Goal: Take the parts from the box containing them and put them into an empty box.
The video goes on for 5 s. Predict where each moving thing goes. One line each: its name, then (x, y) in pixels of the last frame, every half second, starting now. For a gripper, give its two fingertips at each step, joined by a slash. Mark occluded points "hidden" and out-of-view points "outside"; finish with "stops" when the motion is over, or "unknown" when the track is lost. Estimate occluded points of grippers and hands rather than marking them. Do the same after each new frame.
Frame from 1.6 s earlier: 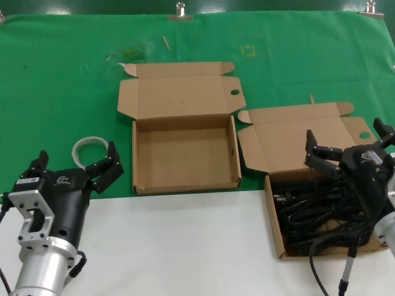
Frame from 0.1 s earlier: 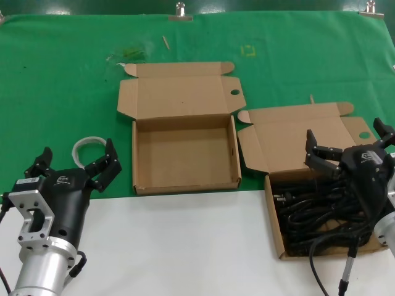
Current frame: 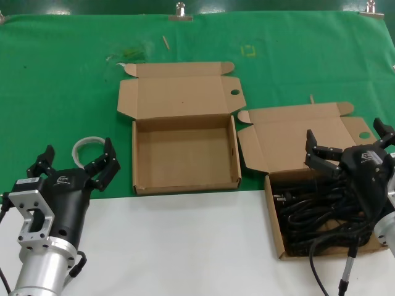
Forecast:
robot's left gripper: (50, 148)/(107, 140) (62, 142)/(97, 137) (71, 139)/(89, 136) (77, 137)/(83, 136) stops
robot's right gripper: (310, 133)/(374, 122) (307, 129)/(372, 116) (297, 97)/(361, 63) (281, 116)/(317, 48) (324, 190)/(312, 121) (378, 224)/(339, 165) outside/(356, 178) (390, 236)/(349, 184) (385, 237)/(347, 186) (384, 228)/(352, 180) (373, 222)/(347, 182)

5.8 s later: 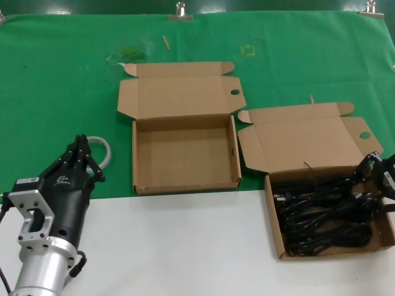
bundled black power cord: (331, 213) (328, 207) (320, 184) (273, 154) (218, 147) (194, 150) (189, 158) (186, 160) (188, 162) (191, 168) (191, 168)
robot's right gripper: (356, 207)/(347, 192) (355, 198)/(348, 185) (347, 176)/(340, 162) (300, 148)/(294, 134) (246, 142)/(240, 129) (221, 144)/(215, 131) (212, 156)/(207, 144) (211, 153)/(206, 140) (210, 157)/(205, 143) (210, 150)/(201, 123) (217, 153)/(204, 110)

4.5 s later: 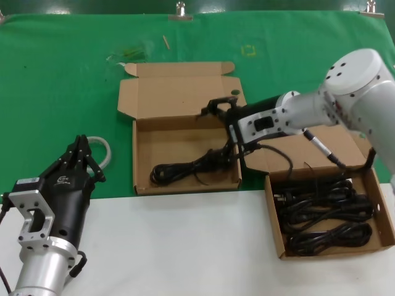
robot's left gripper: (78, 137)/(83, 136) (77, 137)/(84, 136) (71, 139)/(89, 136) (57, 144)/(101, 138) (49, 148)/(107, 140) (45, 151)/(110, 142) stops
robot's right gripper: (210, 150)/(201, 123) (217, 153)/(204, 110) (213, 156)/(204, 103) (205, 153)/(214, 98) (214, 146)/(243, 98) (240, 140)/(286, 104) (282, 135)/(341, 116) (307, 134)/(371, 124) stops

